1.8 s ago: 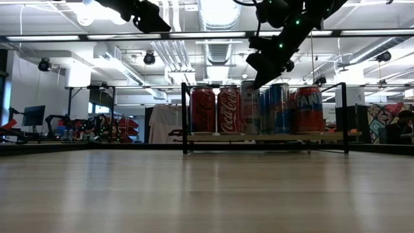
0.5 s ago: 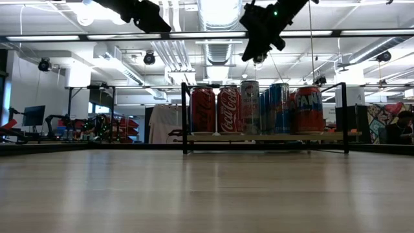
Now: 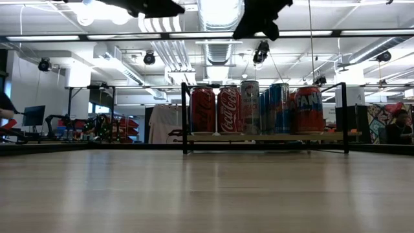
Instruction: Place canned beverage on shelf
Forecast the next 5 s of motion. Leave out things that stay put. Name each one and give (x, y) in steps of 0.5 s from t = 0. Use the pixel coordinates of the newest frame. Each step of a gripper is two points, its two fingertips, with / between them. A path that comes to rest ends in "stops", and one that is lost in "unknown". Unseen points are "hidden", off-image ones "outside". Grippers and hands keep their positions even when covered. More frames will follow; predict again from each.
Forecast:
robot's left gripper: (175, 14)/(182, 14) (189, 2)/outside outside outside outside outside outside outside (212, 3)/outside (214, 4)/outside (214, 4)/outside
robot's right gripper: (236, 40)/(236, 40) (252, 19)/(252, 19) outside outside outside outside outside outside outside outside outside

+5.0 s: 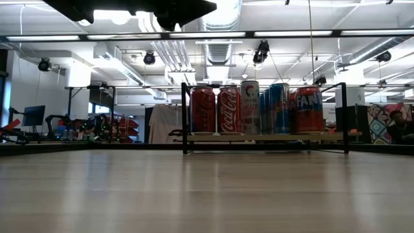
white Celsius Peach Vibe can: hidden hidden hidden hidden hidden hidden hidden (400, 70) (342, 61) (315, 60) (298, 63)
robot's left gripper: (214, 4)/outside (214, 4)/outside (214, 4)/outside (214, 4)/outside (214, 4)/outside (214, 4)/outside (214, 4)/outside outside (201, 14)/outside (181, 13)/outside (160, 16)/outside
robot's right gripper: outside outside outside outside outside outside outside outside (340, 32)/(352, 43) (316, 33)/(327, 44) (295, 39)/(304, 49)

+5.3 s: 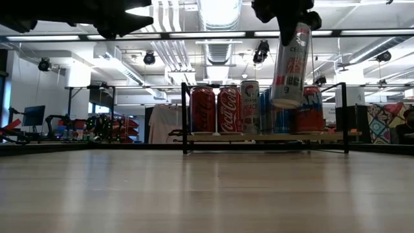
white Celsius Peach Vibe can: (291, 66) (275, 72) (261, 80) (262, 86) (262, 87) (263, 89) (259, 89) (260, 91) (259, 93) (263, 97) (262, 98)
robot's left gripper: (152, 19)/(150, 3) (152, 19)/(150, 3) (151, 20)/(151, 7) (145, 29)/(153, 23) stops
robot's right gripper: (290, 43)/(298, 52) (271, 42)/(278, 51) (261, 59)/(268, 66) (262, 70)/(269, 74) (261, 70)/(270, 74) (261, 73)/(271, 75) (258, 73)/(268, 76) (259, 75)/(268, 77) (257, 76)/(267, 78) (262, 82)/(271, 82) (259, 82)/(269, 83)

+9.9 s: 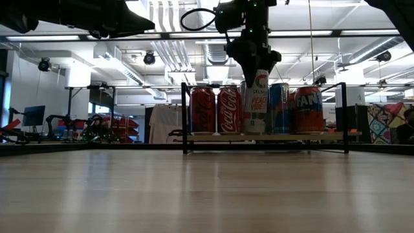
robot's left gripper: (144, 30)/(153, 27) (144, 30)/(153, 27) (144, 30)/(153, 27) (144, 31)/(153, 27) (144, 31)/(153, 27) (144, 31)/(153, 27) (144, 31)/(153, 27) (144, 31)/(154, 26) (145, 28)/(154, 18) (144, 23)/(153, 9) (144, 20)/(153, 6)
robot's right gripper: (253, 86)/(263, 87) (253, 86)/(263, 87) (254, 86)/(263, 87) (254, 86)/(263, 87) (254, 86)/(263, 87) (253, 86)/(264, 87) (252, 83)/(264, 84) (249, 64)/(260, 64) (253, 36)/(261, 40) (248, 28)/(256, 36) (242, 48)/(247, 56)

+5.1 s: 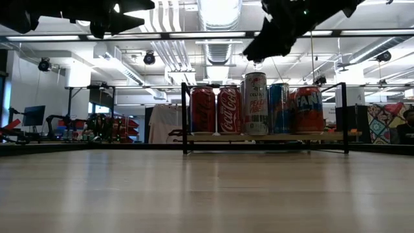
robot's left gripper: (144, 20)/(153, 6) (143, 21)/(153, 7) (148, 27)/(160, 16) (149, 27)/(161, 16) (149, 27)/(161, 16) (149, 27)/(161, 16) (149, 27)/(161, 16) (149, 27)/(161, 16) (149, 27)/(161, 16) (153, 21)/(161, 4) (146, 23)/(149, 9)
robot's right gripper: (245, 51)/(248, 57) (263, 77)/(263, 77) (263, 76)/(263, 76) (260, 74)/(260, 74) (260, 75)/(260, 75) (257, 84)/(257, 84) (254, 83)/(254, 83) (255, 80)/(255, 80) (254, 75)/(254, 75) (256, 28)/(256, 28) (275, 12)/(275, 12)

